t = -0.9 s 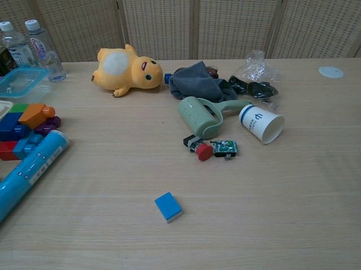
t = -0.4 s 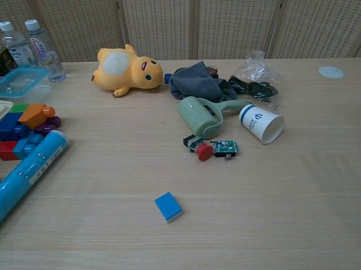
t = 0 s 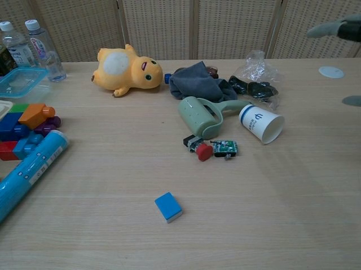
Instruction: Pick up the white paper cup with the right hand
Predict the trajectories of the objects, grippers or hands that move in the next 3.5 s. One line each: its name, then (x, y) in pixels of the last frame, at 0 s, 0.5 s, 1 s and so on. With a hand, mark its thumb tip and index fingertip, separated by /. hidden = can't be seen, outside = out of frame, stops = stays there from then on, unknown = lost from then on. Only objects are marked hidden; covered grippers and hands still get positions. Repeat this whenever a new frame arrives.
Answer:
white paper cup: (262, 124) (262, 124) (262, 124) (262, 124) (262, 126) (270, 123) (287, 96) (302, 58)
right robot hand: (342, 101)/(307, 34) (281, 125)/(248, 71) (269, 134)/(236, 87) (265, 137)/(234, 94) (263, 138)/(237, 107) (269, 133)/(246, 110) (285, 105)/(260, 82) (301, 67)/(273, 41)

